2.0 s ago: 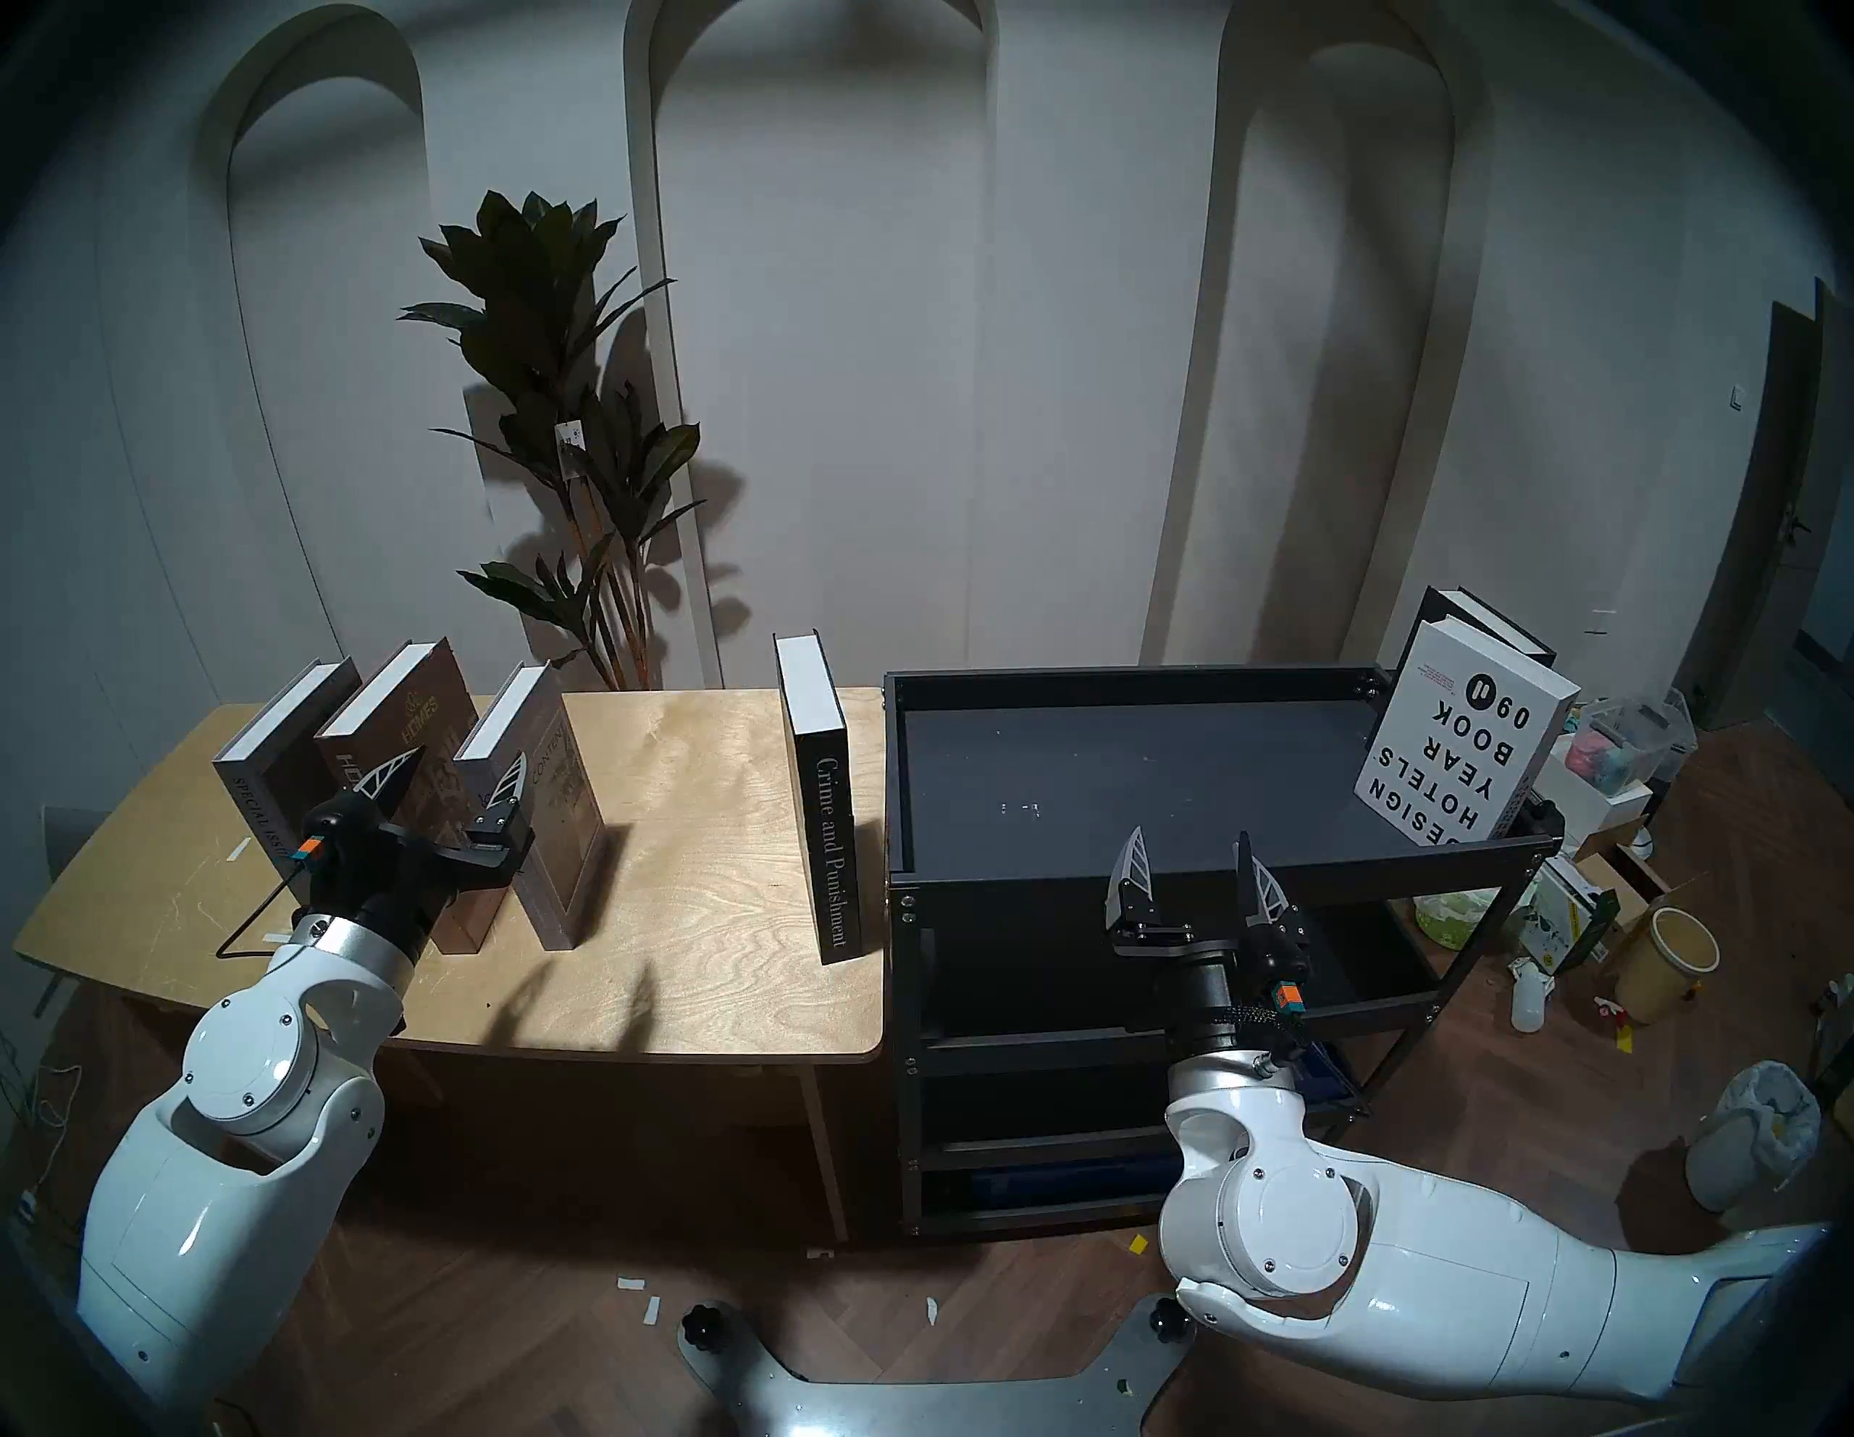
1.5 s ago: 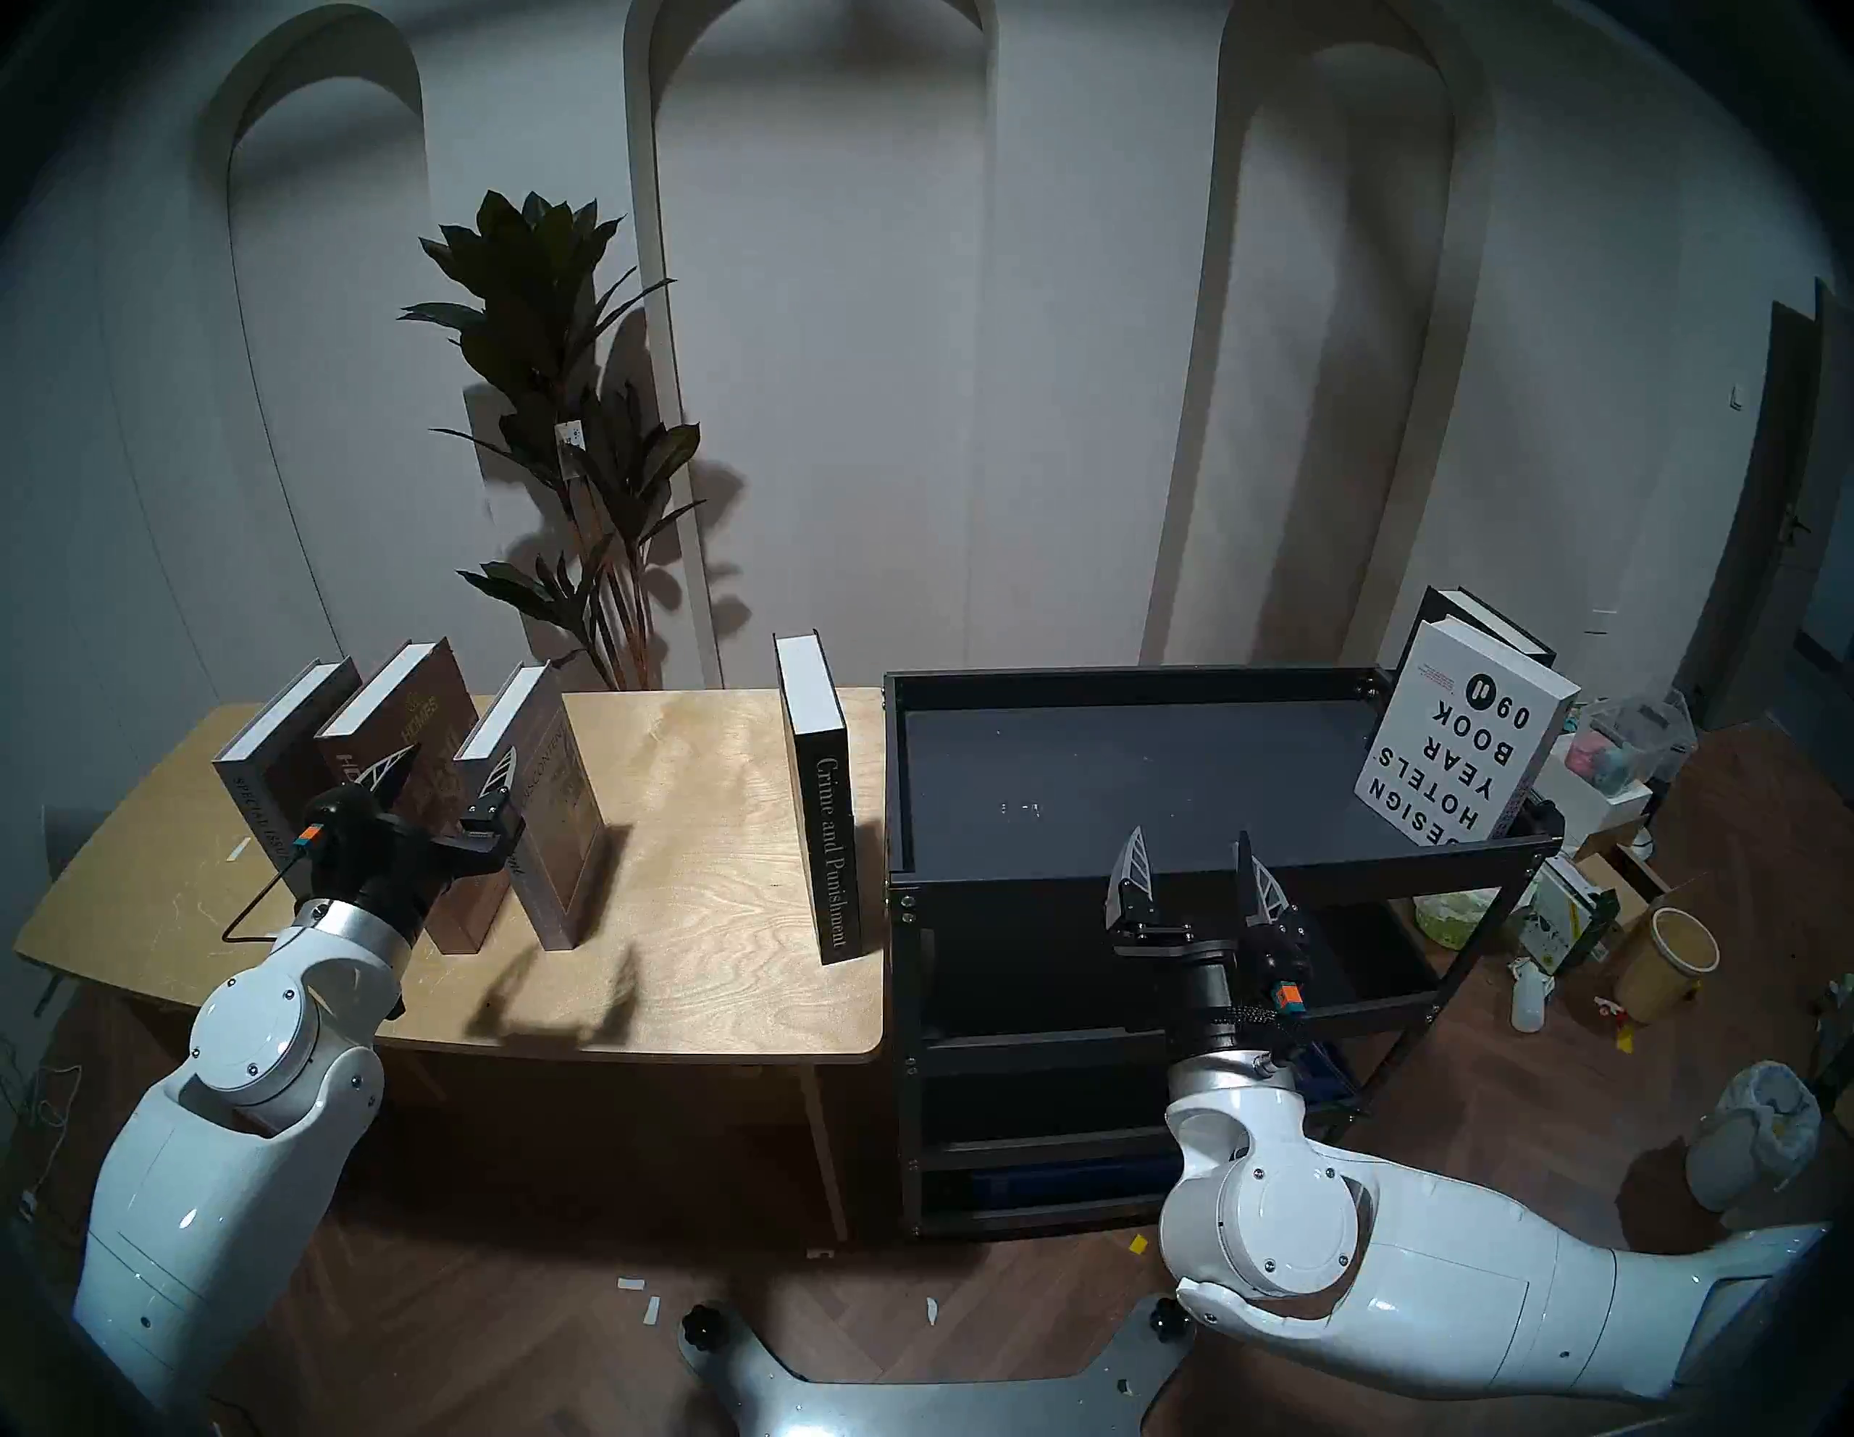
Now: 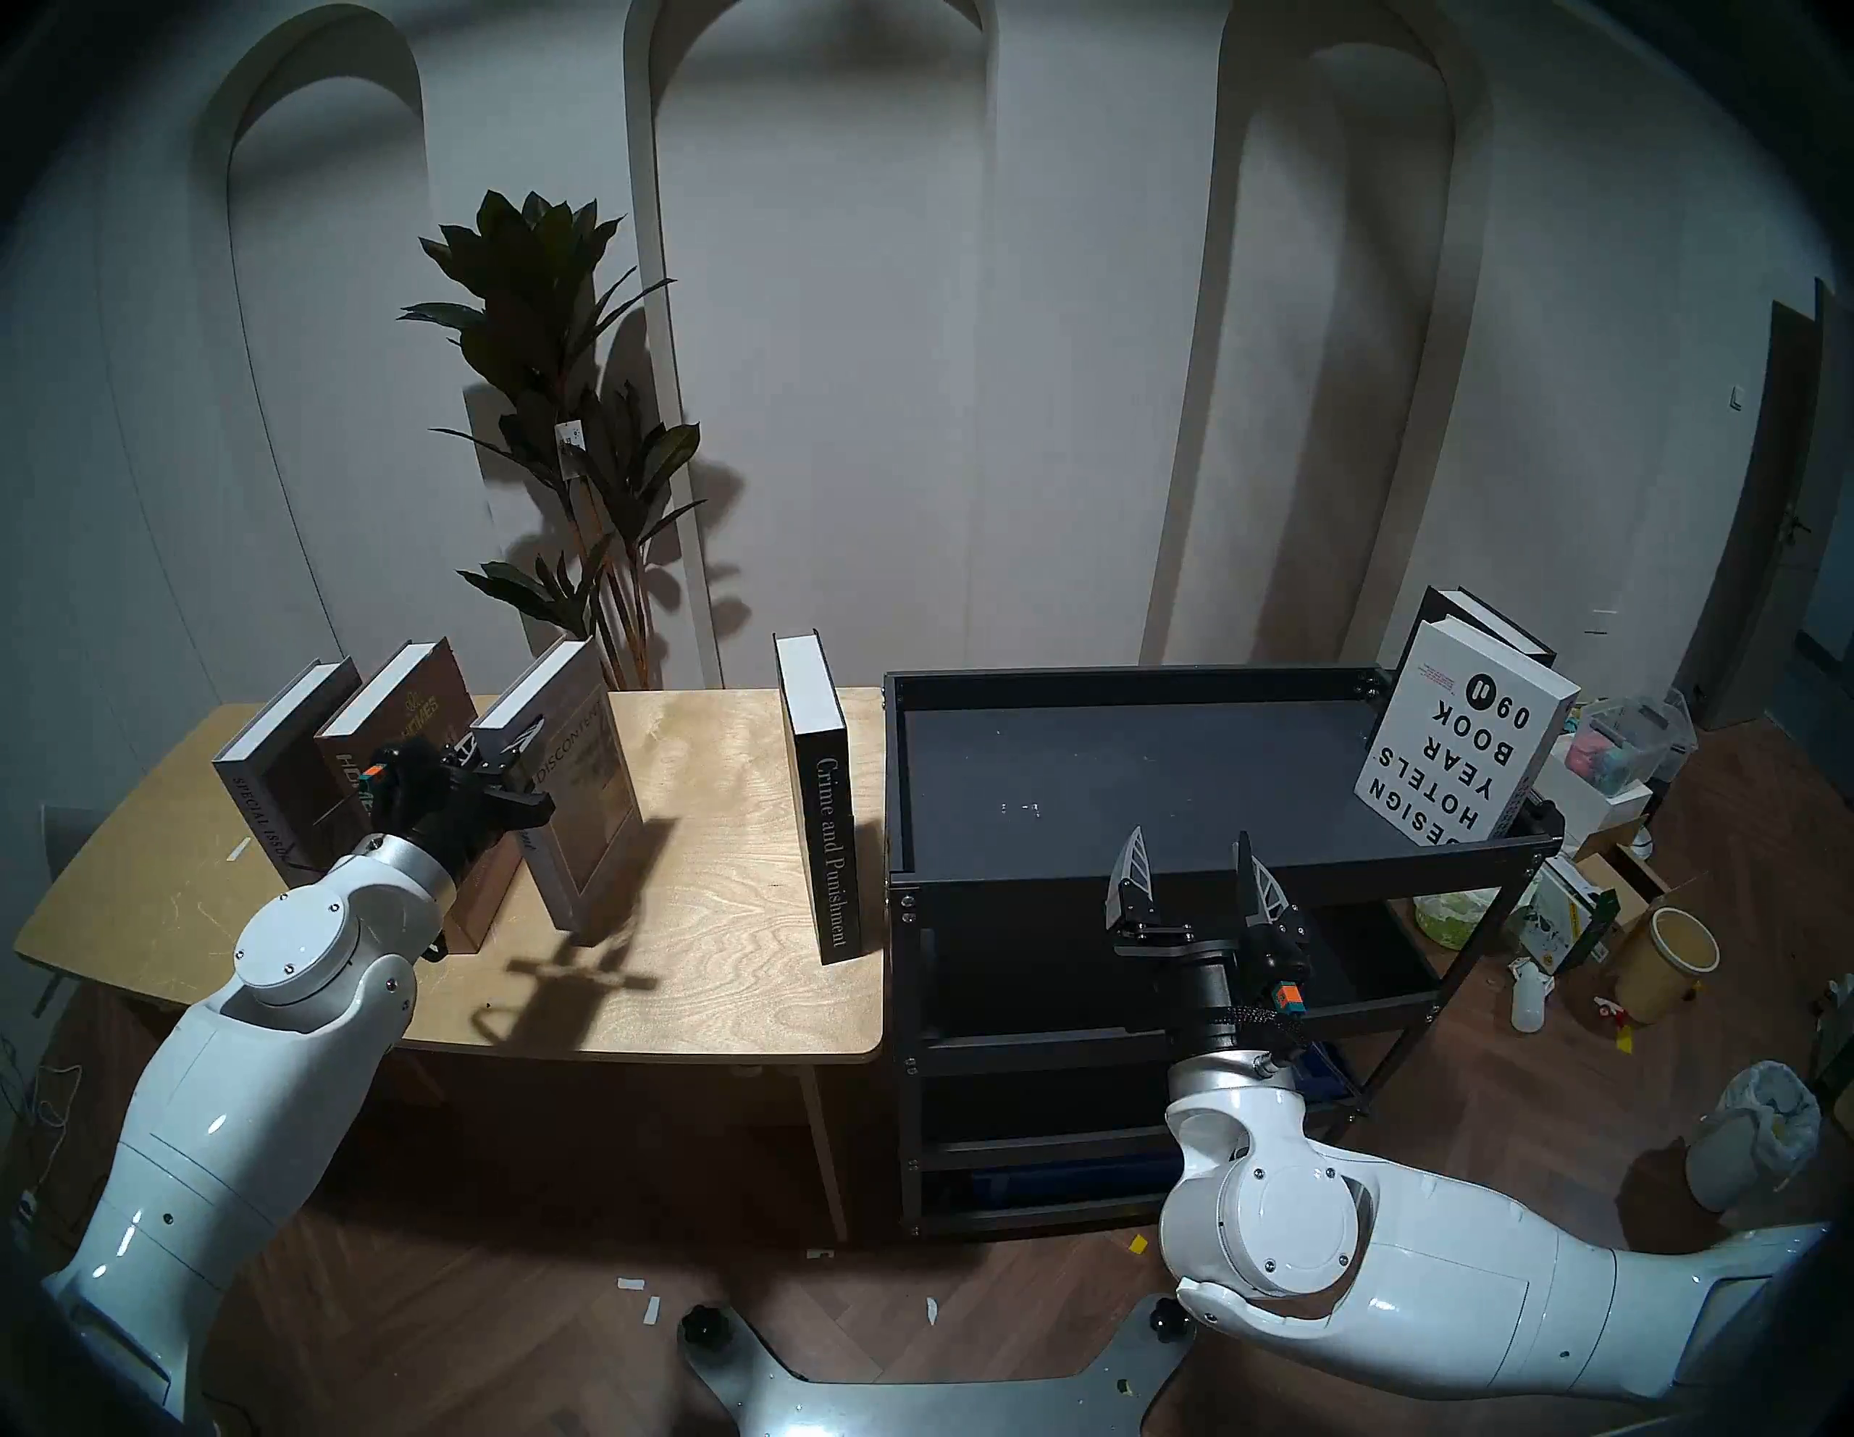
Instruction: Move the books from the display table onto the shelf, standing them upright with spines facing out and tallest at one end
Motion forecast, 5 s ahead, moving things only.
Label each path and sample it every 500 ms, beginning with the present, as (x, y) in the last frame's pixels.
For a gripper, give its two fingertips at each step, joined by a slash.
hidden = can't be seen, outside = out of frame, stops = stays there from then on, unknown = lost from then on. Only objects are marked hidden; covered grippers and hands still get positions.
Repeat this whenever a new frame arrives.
grey Discontent book: (559, 785) (521, 713) (513, 598) (512, 501) (530, 469) (533, 475) (547, 513) (539, 513) (553, 536) (540, 518) (529, 496)
robot's left gripper: (505, 723)/(529, 724) (448, 646)/(473, 645) (406, 497)/(430, 491) (400, 406)/(424, 396) (419, 368)/(443, 357) (422, 369)/(447, 356) (444, 411)/(470, 398) (429, 406)/(455, 391) (441, 431)/(467, 415) (408, 445)/(432, 425) (417, 446)/(440, 424)
robot's right gripper: (1219, 844)/(1129, 831) (1219, 844)/(1129, 831) (1207, 838)/(1117, 824) (1094, 774)/(997, 773) (922, 683)/(806, 711) (715, 630)/(578, 696) (604, 608)/(489, 692) (567, 590)/(480, 674) (521, 553)/(440, 637) (531, 533)/(486, 573) (538, 534)/(500, 563)

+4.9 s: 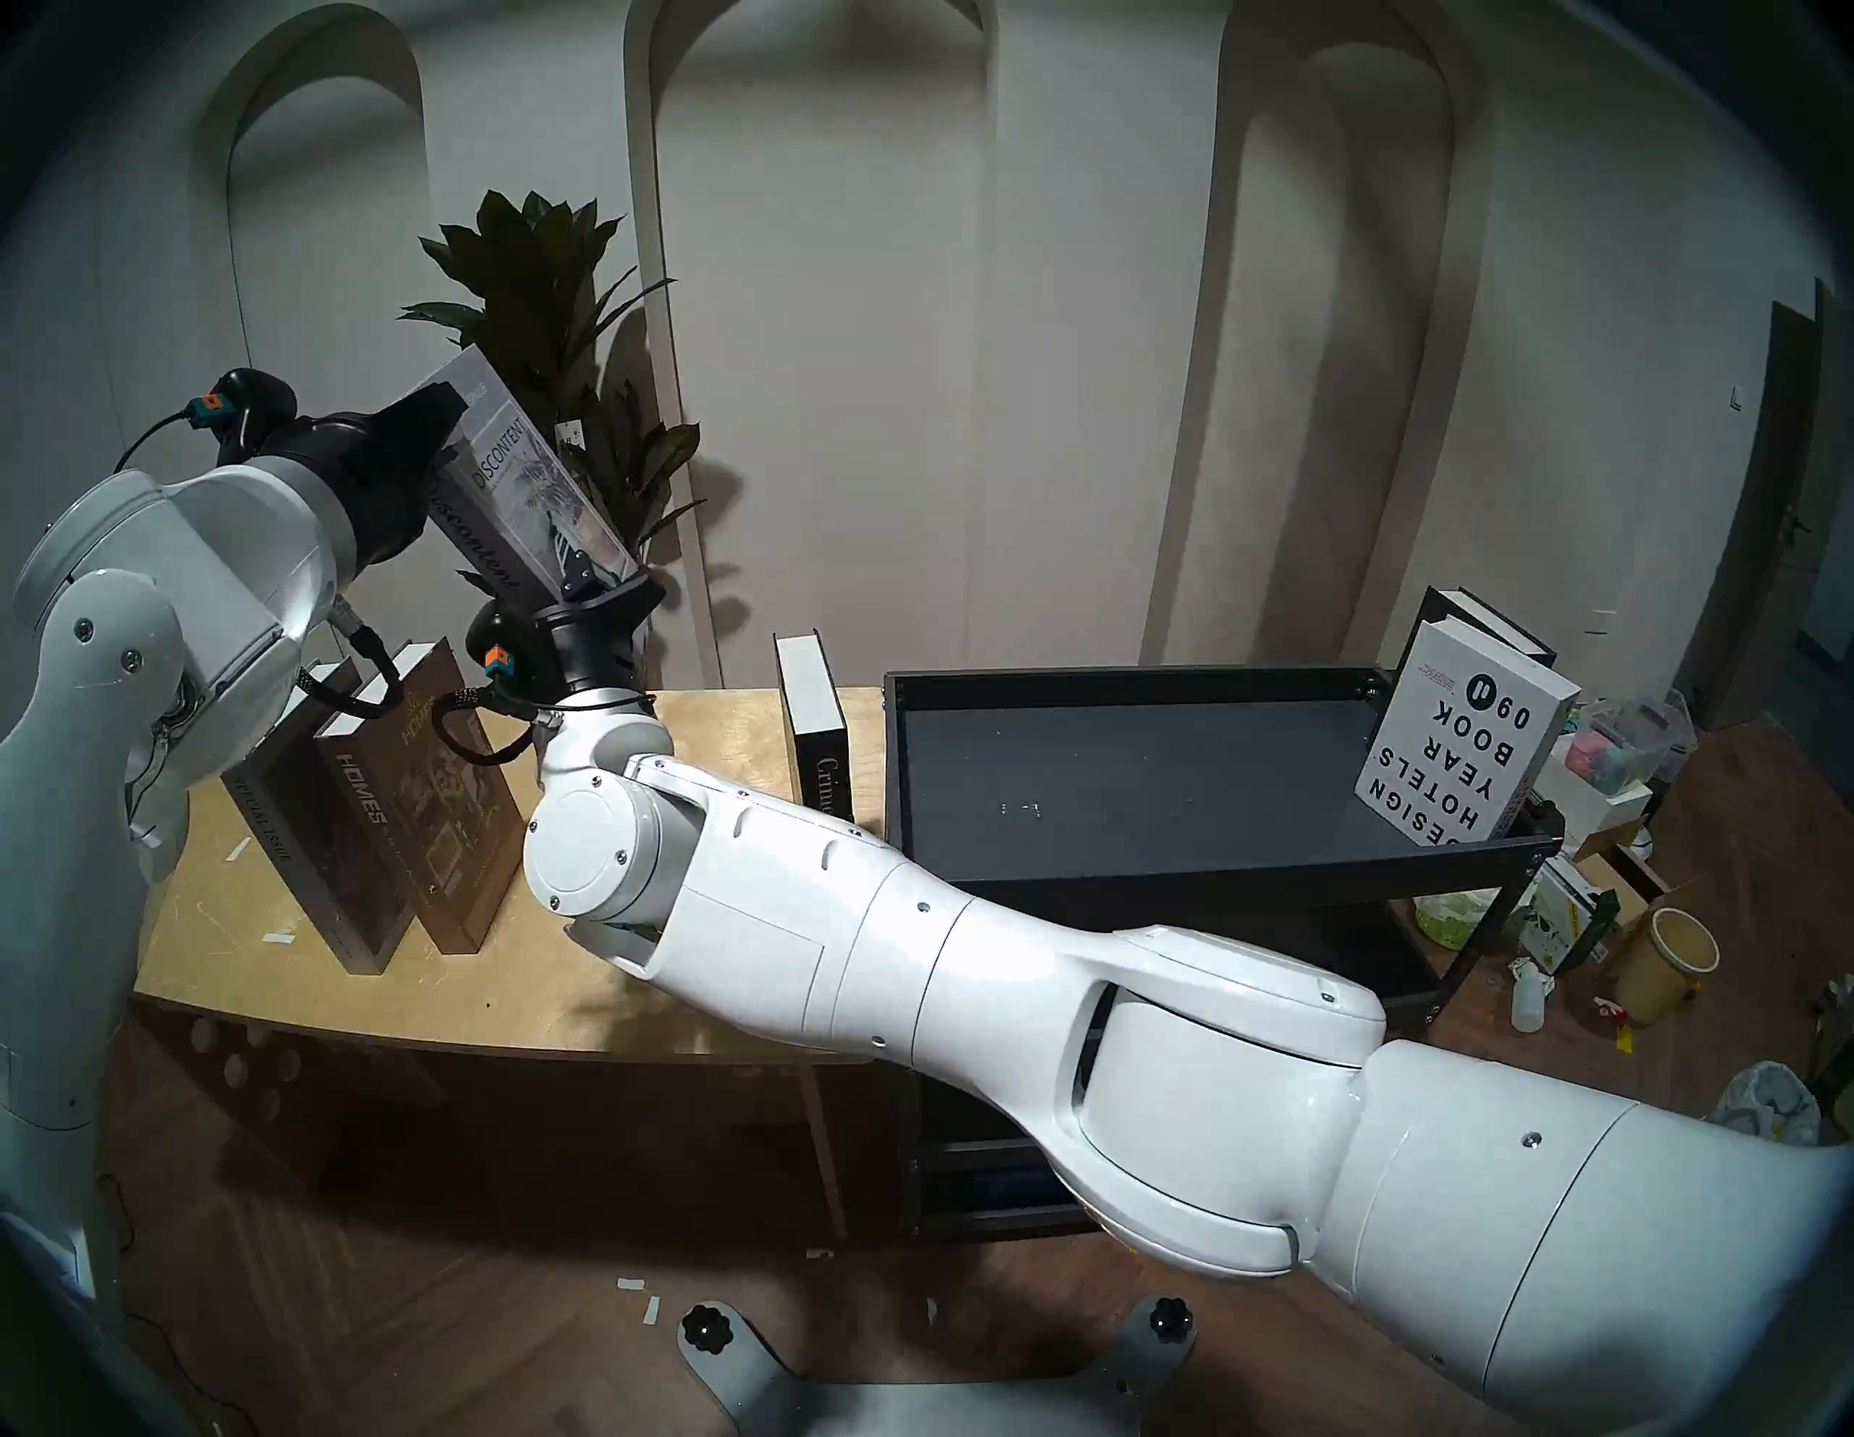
grey Discontent book: (530, 504) (526, 466) (533, 432) (669, 349) (899, 303) (1037, 338) (1103, 395) (1152, 410) (1190, 398) (1228, 394) (1236, 452)
robot's left gripper: (415, 449)/(438, 427) (457, 431)/(506, 375) (313, 215)/outside outside outside outside outside/(99, 702) outside stops
robot's right gripper: (540, 535)/(501, 564) (546, 521)/(508, 547) (548, 478)/(508, 504) (666, 383)/(622, 401) (914, 336)/(871, 341) (1101, 415)/(1061, 416) (1138, 482)/(1100, 480) (1105, 445)/(1064, 441) (1143, 423)/(1101, 417) (1210, 435)/(1168, 428) (1222, 497)/(1183, 491)

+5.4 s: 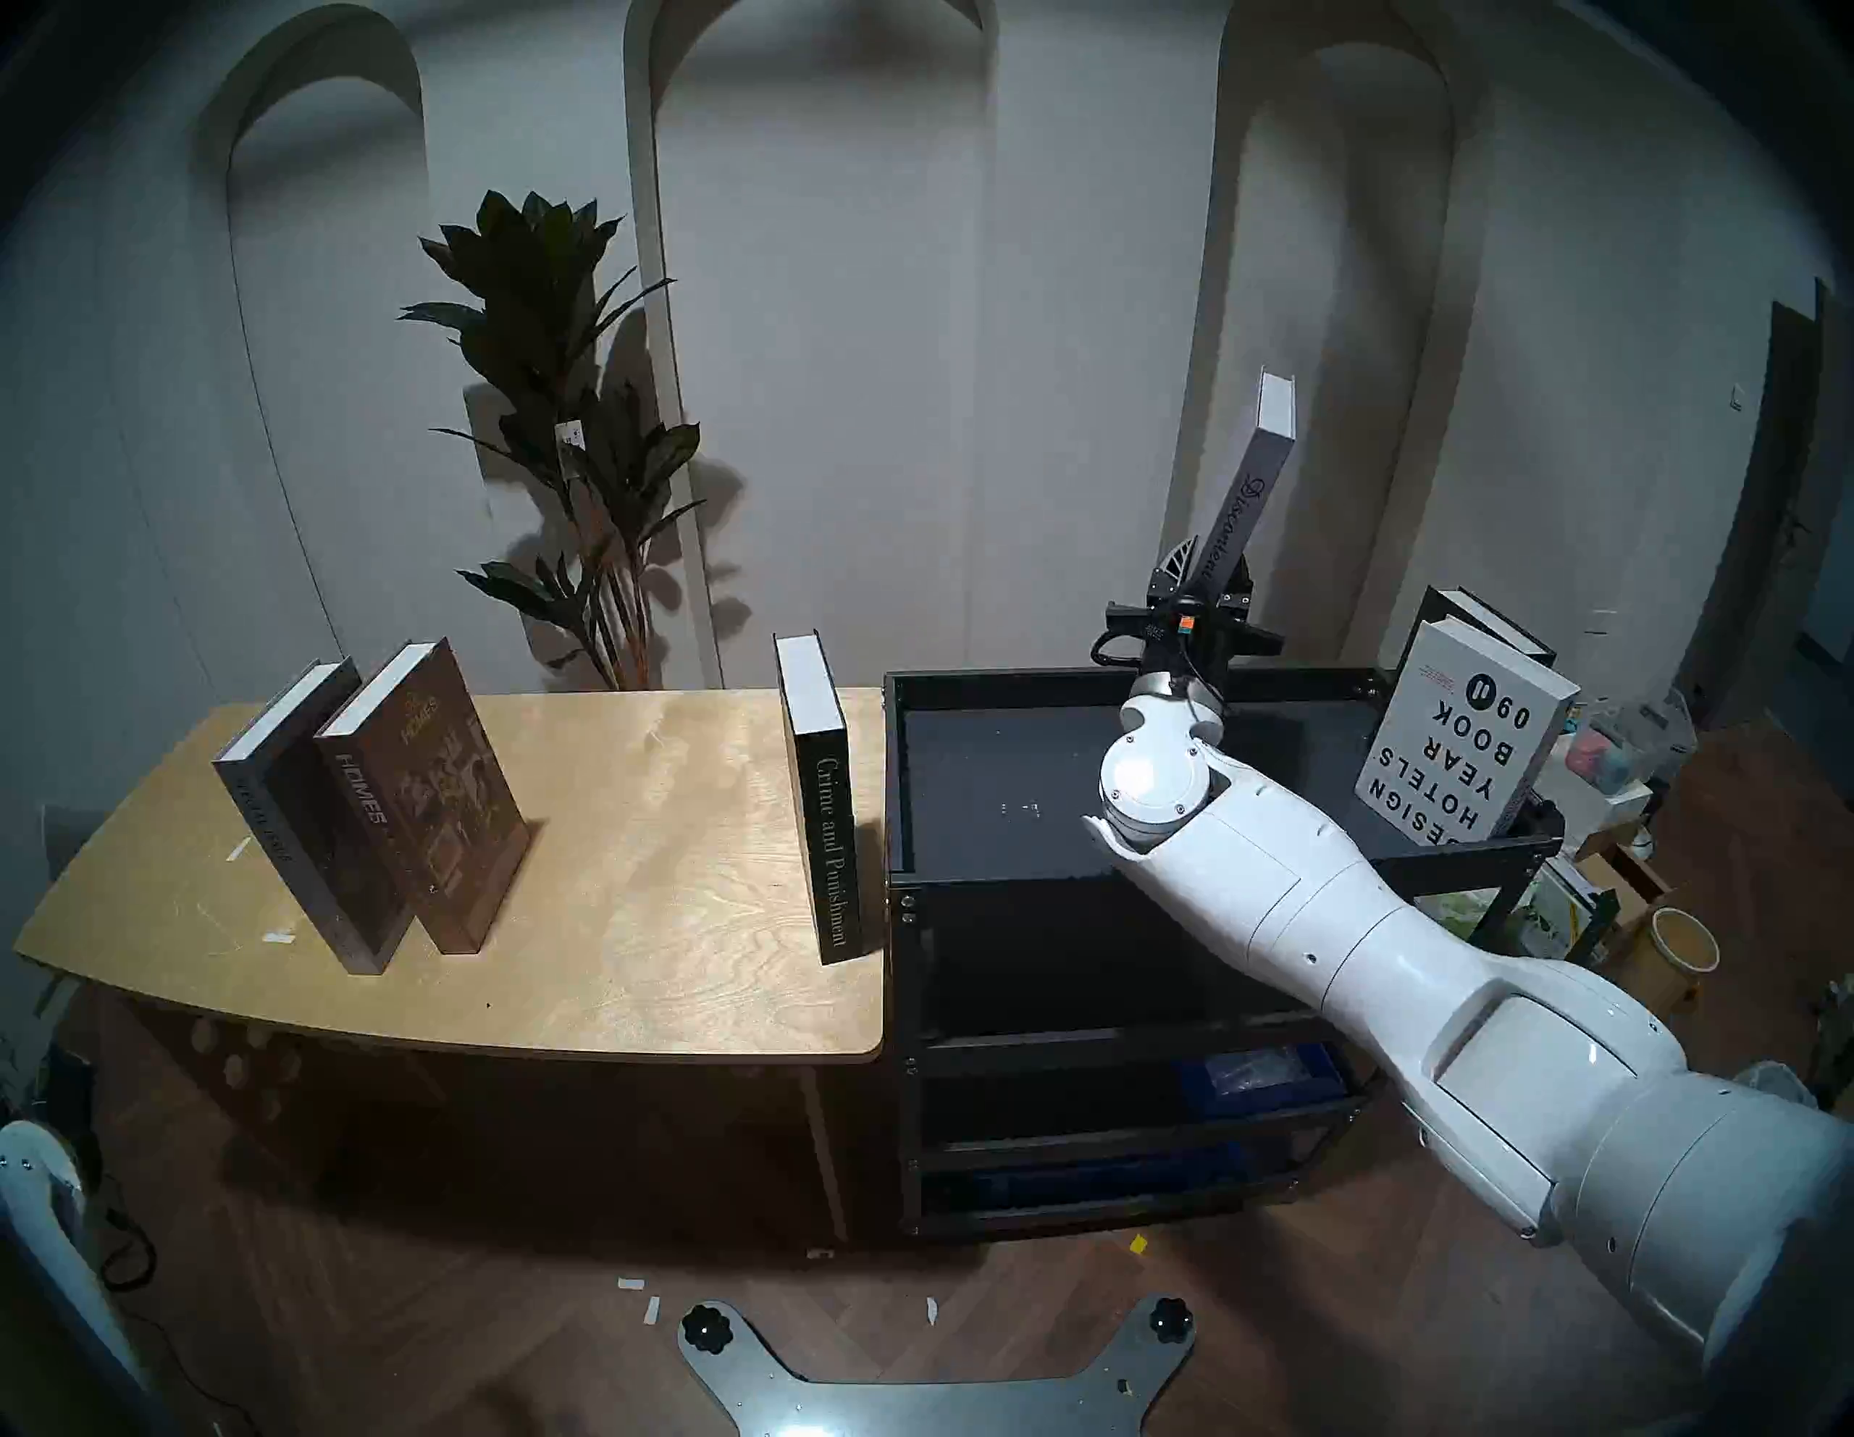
grey Discontent book: (1234, 504) (1228, 495) (1228, 464) (1228, 453) (1229, 488) (1231, 542) (1254, 530) (1303, 525) (1332, 570) (1356, 627) (1388, 651)
robot's left gripper: outside outside outside outside outside outside outside outside outside outside/(171, 1071) outside/(175, 1070)
robot's right gripper: (1216, 541)/(1177, 535) (1211, 532)/(1171, 528) (1205, 499)/(1164, 494) (1198, 484)/(1157, 481) (1206, 518)/(1166, 517) (1204, 576)/(1164, 578) (1234, 567)/(1194, 572) (1282, 555)/(1242, 565) (1331, 593)/(1293, 608) (1379, 652)/(1344, 670) (1347, 684)/(1312, 698)

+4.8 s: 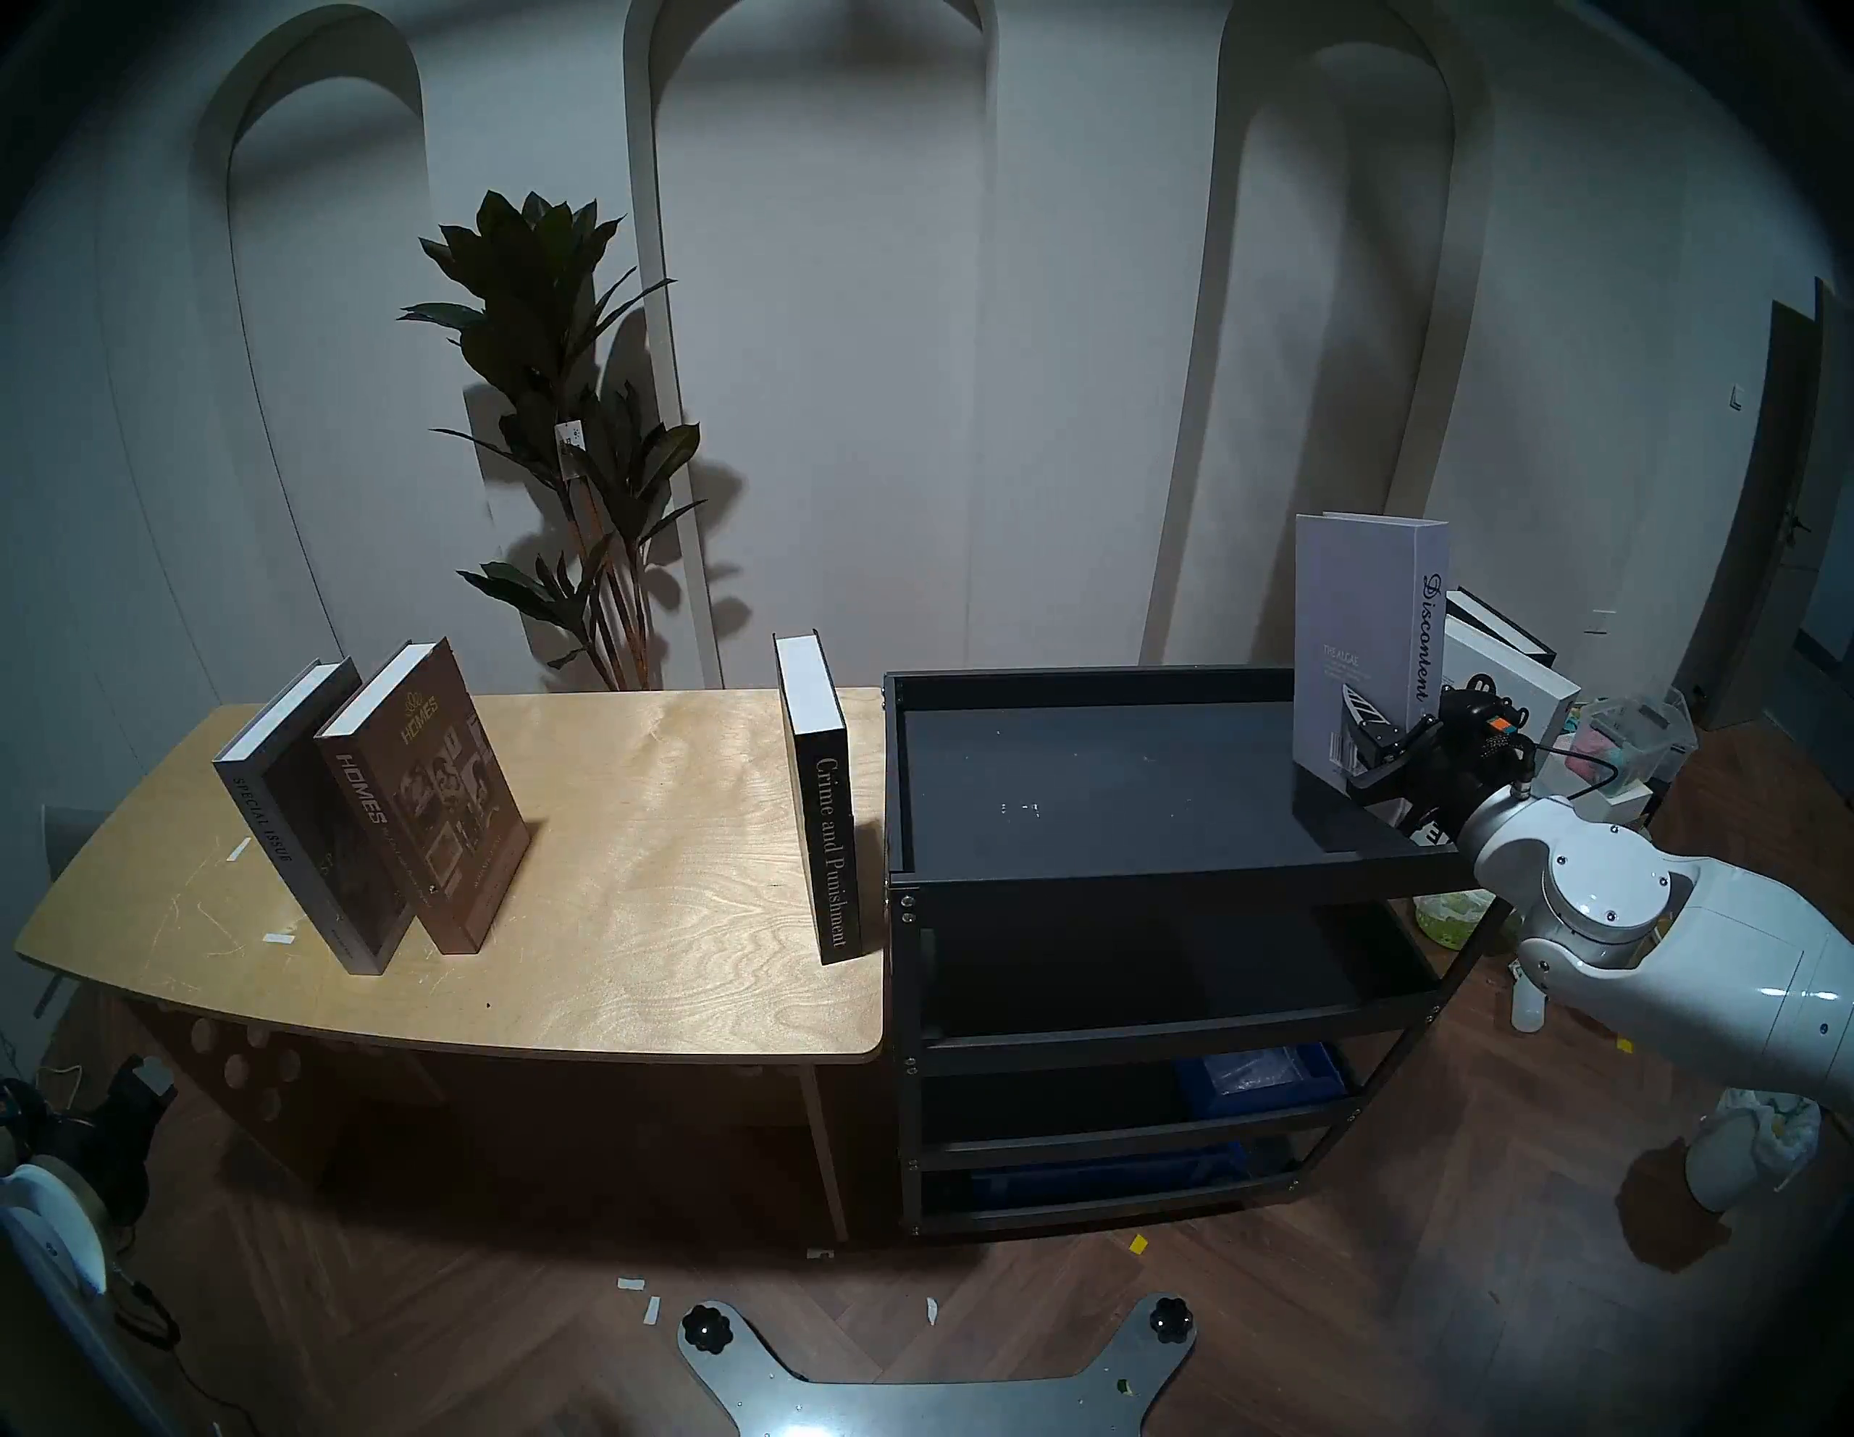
grey Discontent book: (1370, 661) (1415, 637) (1460, 614) (1486, 591) (1440, 585) (1400, 595) (1361, 604) (1332, 621) (1358, 684) (1411, 716) (1428, 718)
robot's left gripper: outside/(175, 1071) outside/(175, 1071) outside/(174, 1062) outside/(197, 1081) (185, 1104)/(220, 1104) outside/(219, 1113) outside/(203, 1107) outside/(203, 1098) outside/(203, 1092) outside/(213, 1104) (180, 1095)/(230, 1116)
robot's right gripper: (1363, 672)/(1328, 687) (1372, 654)/(1335, 661) (1436, 637)/(1400, 634) (1470, 618)/(1435, 612) (1428, 600)/(1392, 604) (1423, 640)/(1389, 643) (1335, 661)/(1302, 665) (1323, 623)/(1290, 634) (1343, 694)/(1312, 705) (1406, 723)/(1374, 731) (1408, 748)/(1377, 758)

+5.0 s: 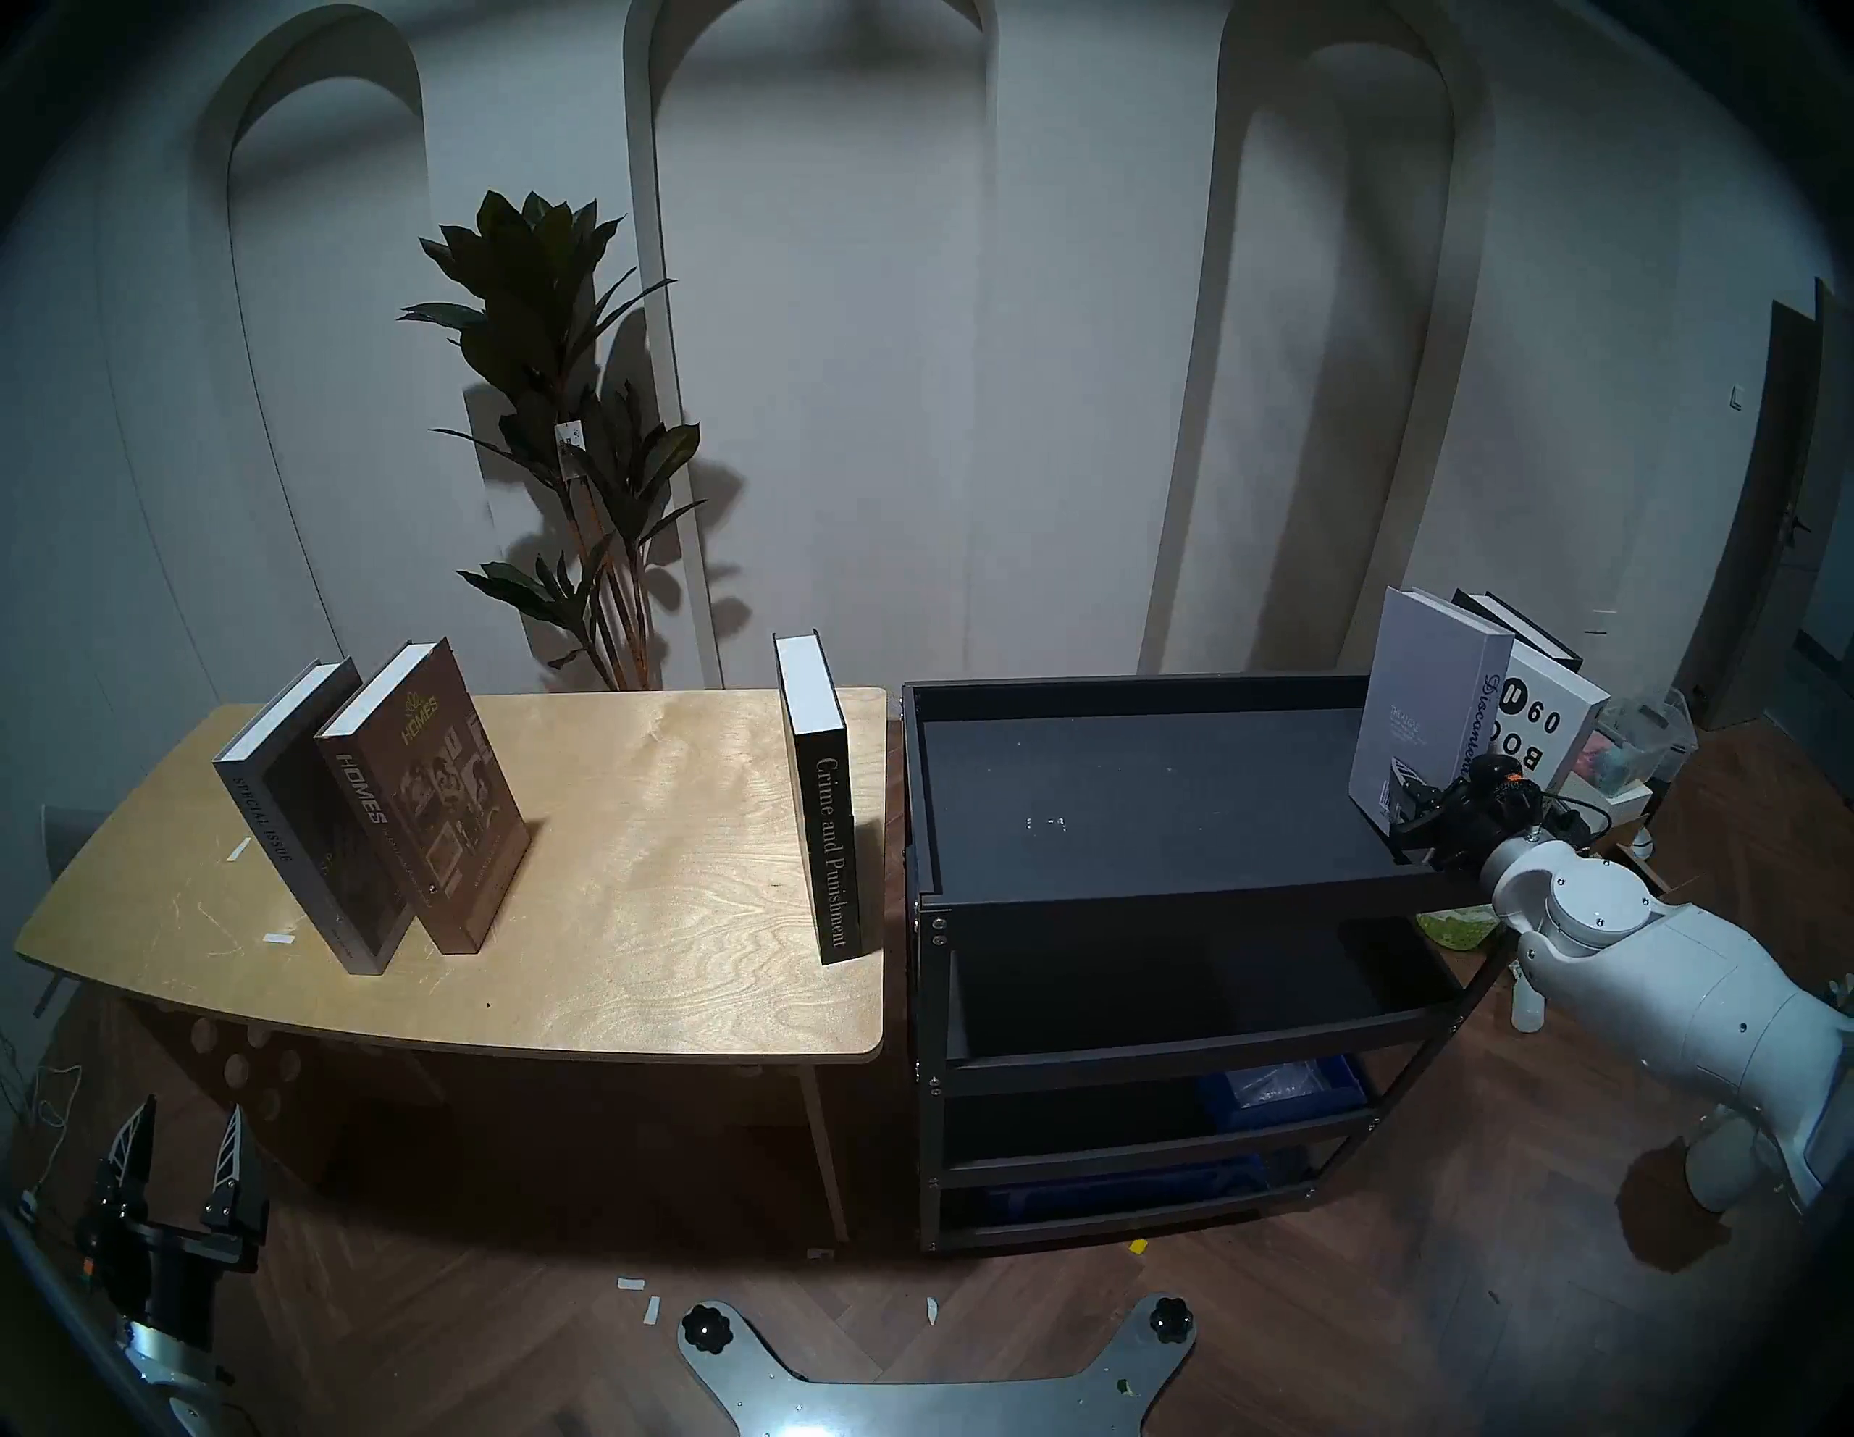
grey Discontent book: (1428, 718) (1417, 716) (1431, 725) (1437, 732) (1432, 736) (1431, 740) (1450, 743) (1462, 748) stops
white Design Hotels yearbook: (1498, 742) (1489, 742) (1503, 751) (1514, 758) (1518, 762) stops
robot's left gripper: (180, 1095)/(230, 1116) (175, 1083)/(225, 1104) (169, 1070)/(219, 1090) (166, 1059)/(221, 1082) (161, 1049)/(218, 1074) (156, 1037)/(214, 1064) (156, 1036)/(215, 1064) (153, 1025)/(215, 1056) (150, 1017)/(215, 1050) outside/(195, 1054) outside/(166, 1064)
robot's right gripper: (1408, 748)/(1377, 758) (1394, 752)/(1363, 761) (1406, 760)/(1360, 770) (1423, 741)/(1352, 754) (1461, 637)/(1386, 642) (1475, 621)/(1445, 620) (1501, 628)/(1472, 626) (1520, 632)/(1492, 628) (1552, 621)/(1480, 609) (1583, 525)/(1515, 499) (1504, 455)/(1436, 429)

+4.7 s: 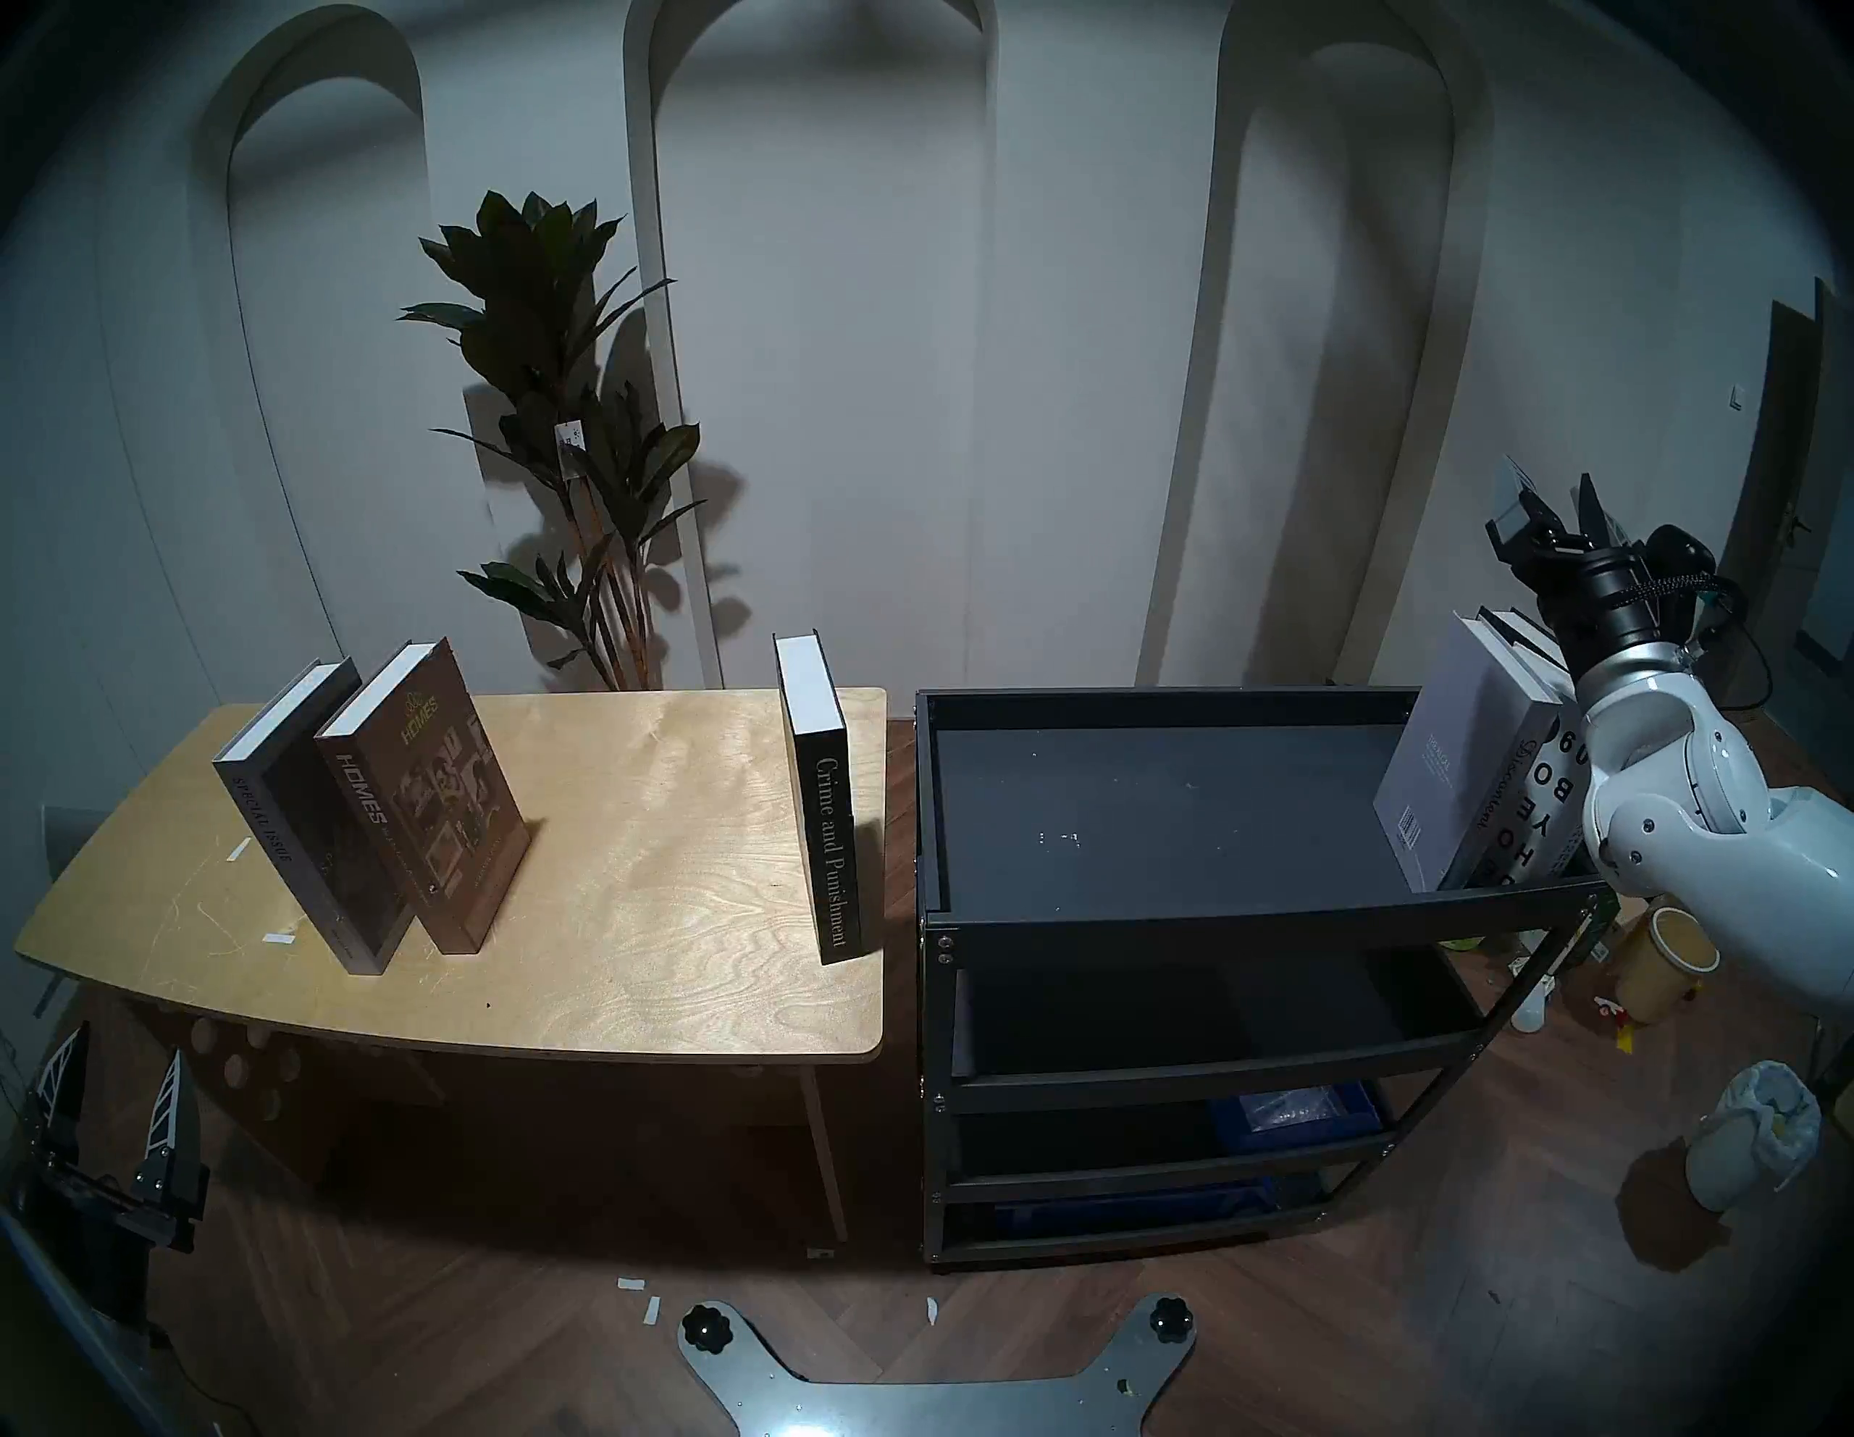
robot's left gripper: outside/(182, 1057) outside outside outside outside outside outside/(149, 1022) (114, 848)/(140, 927) (114, 849)/(152, 925) (240, 800)/(325, 871) (292, 782)/(387, 827)
robot's right gripper: (1562, 486)/(1494, 457) (1448, 469)/(1382, 446) (1276, 660)/(1217, 641) (1217, 753)/(1158, 737) (1182, 791)/(1118, 775) (1159, 756)/(1082, 757) (1139, 728)/(1040, 766) (1147, 722)/(1035, 768) (1173, 807)/(1056, 838) (1192, 844)/(1074, 860) (1199, 837)/(1083, 842)

